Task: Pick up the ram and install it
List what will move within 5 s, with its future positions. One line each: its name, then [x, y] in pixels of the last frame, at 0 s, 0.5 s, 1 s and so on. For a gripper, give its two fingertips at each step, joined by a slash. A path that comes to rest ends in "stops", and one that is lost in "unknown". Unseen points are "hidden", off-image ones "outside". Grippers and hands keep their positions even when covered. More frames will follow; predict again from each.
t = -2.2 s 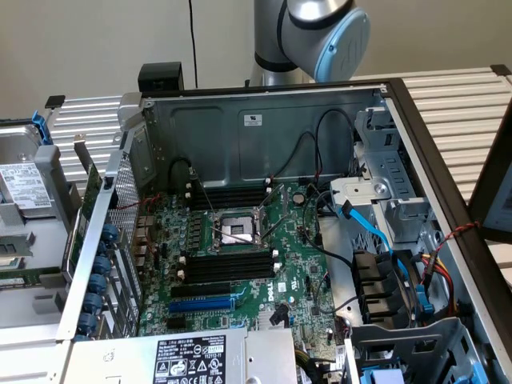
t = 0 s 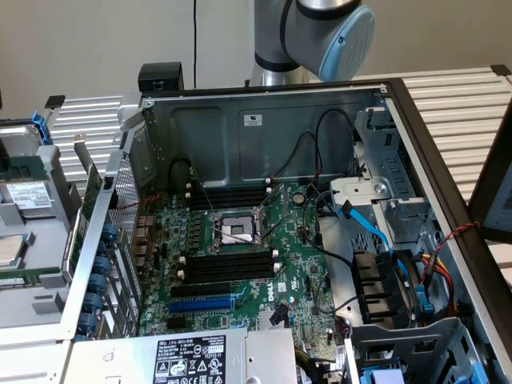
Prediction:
green RAM stick: [14, 170] [22, 163] [30, 157] [37, 151] [45, 145] [56, 142] [72, 139] [92, 137] [113, 136] [133, 134] [152, 133]
black robot gripper: outside outside outside outside [56, 147]/[58, 143] [69, 144]/[71, 140] [86, 142]/[88, 138] [106, 140]/[108, 136] [126, 138]/[127, 134] [146, 137]/[147, 133] [165, 136]/[166, 132]

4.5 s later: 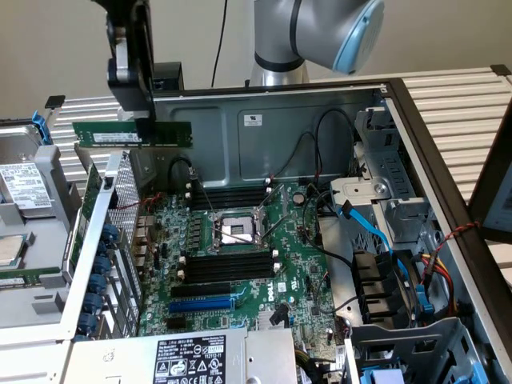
green RAM stick: [133, 134] [152, 133] [171, 132] [190, 130] [194, 129] [199, 127] [204, 126] stops
black robot gripper: [146, 137]/[147, 133] [165, 136]/[166, 132] [184, 134]/[185, 130] [204, 133]/[205, 129] [209, 132]/[209, 128] [214, 131]/[214, 127] [218, 130]/[218, 126] [220, 128]/[220, 124] stops

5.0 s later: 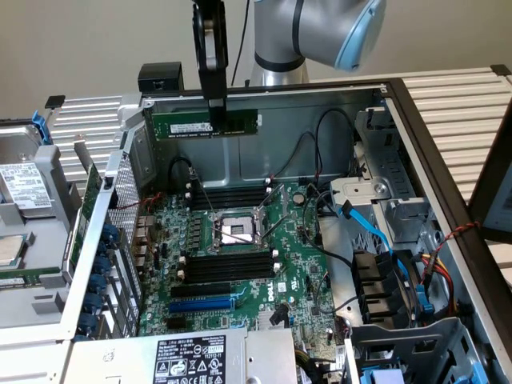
green RAM stick: [206, 124] [207, 132] [208, 140] [209, 146] [211, 150] [213, 153] [215, 158] [216, 163] [217, 168] [217, 172] [220, 184]
black robot gripper: [218, 126]/[218, 122] [219, 134]/[219, 130] [221, 142]/[221, 138] [222, 148]/[222, 144] [223, 152]/[223, 148] [226, 155]/[226, 151] [227, 160]/[227, 156] [228, 166]/[228, 162] [229, 170]/[229, 166] [229, 174]/[229, 170] [232, 187]/[232, 183]

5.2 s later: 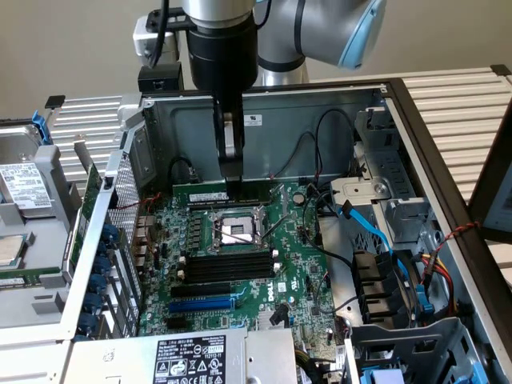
green RAM stick: [222, 194] [224, 205] [225, 212] [225, 219] [225, 226] [226, 233] [226, 238] [226, 242] [226, 244] stops
black robot gripper: [234, 197]/[234, 193] [235, 208]/[235, 204] [236, 215]/[236, 211] [236, 221]/[236, 217] [237, 228]/[237, 224] [237, 235]/[237, 231] [237, 241]/[237, 237] [236, 245]/[236, 241] [237, 247]/[237, 243] stops

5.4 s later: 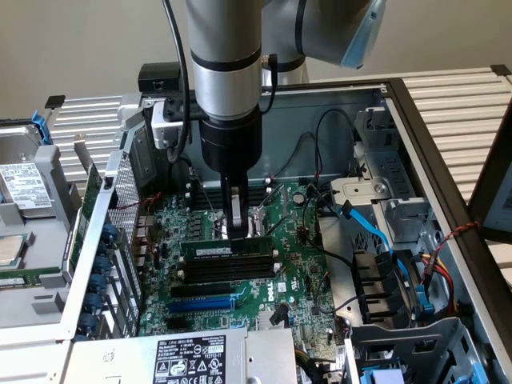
green RAM stick: [226, 249] [227, 251] [228, 252] [228, 254] [228, 255] [228, 256] stops
black robot gripper: [238, 251]/[238, 247] [239, 253]/[239, 249] [239, 255]/[239, 251] [239, 257]/[239, 253] [239, 258]/[239, 254] [239, 260]/[239, 256] [239, 261]/[239, 257] stops

